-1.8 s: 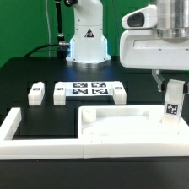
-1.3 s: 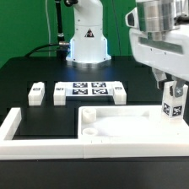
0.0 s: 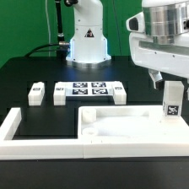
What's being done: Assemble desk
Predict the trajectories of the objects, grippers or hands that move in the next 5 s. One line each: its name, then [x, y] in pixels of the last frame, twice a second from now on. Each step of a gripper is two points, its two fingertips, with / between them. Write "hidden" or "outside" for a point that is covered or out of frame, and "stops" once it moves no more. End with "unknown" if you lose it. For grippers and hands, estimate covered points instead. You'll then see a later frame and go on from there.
white desk top: [128, 126] [128, 125] [127, 122] [125, 120] [125, 119] [125, 119] [125, 120] [123, 115] [121, 115] [119, 122] [119, 122]
white desk leg: [172, 107] [175, 107] [172, 108] [167, 108] [167, 108] [167, 108] [168, 109] [168, 109] [166, 108] [159, 107] [159, 107]
gripper: [162, 90]/[187, 97] [164, 88]/outside [173, 88]/[187, 91] [166, 90]/[177, 94] [166, 90]/[177, 94] [166, 90]/[177, 94] [168, 89]/[175, 94] [178, 89]/[176, 93] [180, 89]/[177, 94] outside outside

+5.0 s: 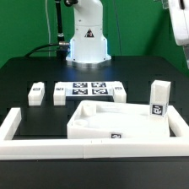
gripper: outside outside [183, 53]/outside [163, 72]/[187, 73] [154, 79]/[182, 77] [121, 90]/[147, 87] [111, 92]/[137, 89] [110, 90]/[135, 88] [109, 94]/[133, 92] [108, 95]/[132, 94] [107, 96]/[131, 95]

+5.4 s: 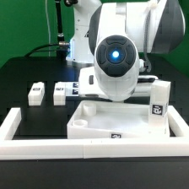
white desk leg: [118, 93] [117, 81] [115, 71] [109, 66] [100, 68] [92, 77] [86, 87] [87, 90] [86, 83] [82, 86] [81, 91]
gripper: [113, 96]/[124, 96] [112, 95]/[123, 95] [109, 68]/[121, 67] [103, 64]/[116, 63] [89, 52]/[104, 50] [76, 50]/[92, 48] [77, 63]/[92, 62] [80, 69]/[94, 69] [78, 60]/[93, 60] [76, 61]/[90, 62] [73, 69]/[88, 69]

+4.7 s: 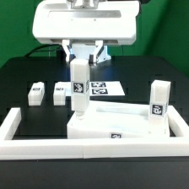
white desk top: [119, 122] [119, 122] [118, 122] [116, 122] [116, 122] [116, 122] [116, 122] [116, 122] [116, 122] [122, 122] [124, 122]
white desk leg: [159, 107] [160, 106] [158, 106] [156, 107] [155, 107] [155, 107] [155, 107] [155, 107] [155, 107] [163, 105] [166, 104]
white desk leg: [80, 87] [82, 93] [80, 96] [78, 99] [76, 98] [76, 98] [76, 98] [77, 99] [79, 99] [82, 100] [84, 101]
gripper: [74, 64]/[89, 65] [75, 71]/[90, 72] [75, 73]/[89, 73] [72, 76]/[86, 77] [66, 76]/[91, 78] [63, 75]/[94, 78] [58, 74]/[90, 75] [66, 81]/[97, 80] [71, 84]/[91, 84] [76, 84]/[87, 86] [87, 87]/[91, 91]

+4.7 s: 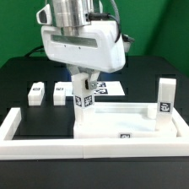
white desk top: [124, 122] [125, 123] [125, 123] [126, 124] [126, 124] [126, 124] [127, 124] [128, 125] stops
white desk leg: [165, 105] [167, 104] [169, 104] [169, 104] [169, 104] [169, 104] [170, 105] [172, 107] stops
white desk leg: [84, 100] [85, 102] [86, 104] [87, 104] [88, 105] [88, 105] [89, 106] [88, 107] [89, 106] [89, 106] [92, 106]
gripper: [80, 85]/[89, 88] [88, 89]/[88, 93] [87, 87]/[92, 95] [81, 89]/[104, 94] [74, 89]/[104, 90] [83, 89]/[95, 91] [89, 89]/[93, 93] [93, 90]/[91, 95] [93, 87]/[110, 95] [83, 89]/[111, 94] [84, 90]/[107, 94]

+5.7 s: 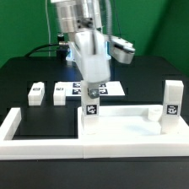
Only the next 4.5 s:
gripper: [91, 91]/[94, 95] [92, 91]/[92, 96] [83, 90]/[103, 96] [72, 92]/[105, 92] [82, 91]/[95, 92] [88, 88]/[92, 94] [92, 91]/[88, 97] [90, 90]/[102, 100] [80, 93]/[107, 98] [85, 95]/[100, 99]

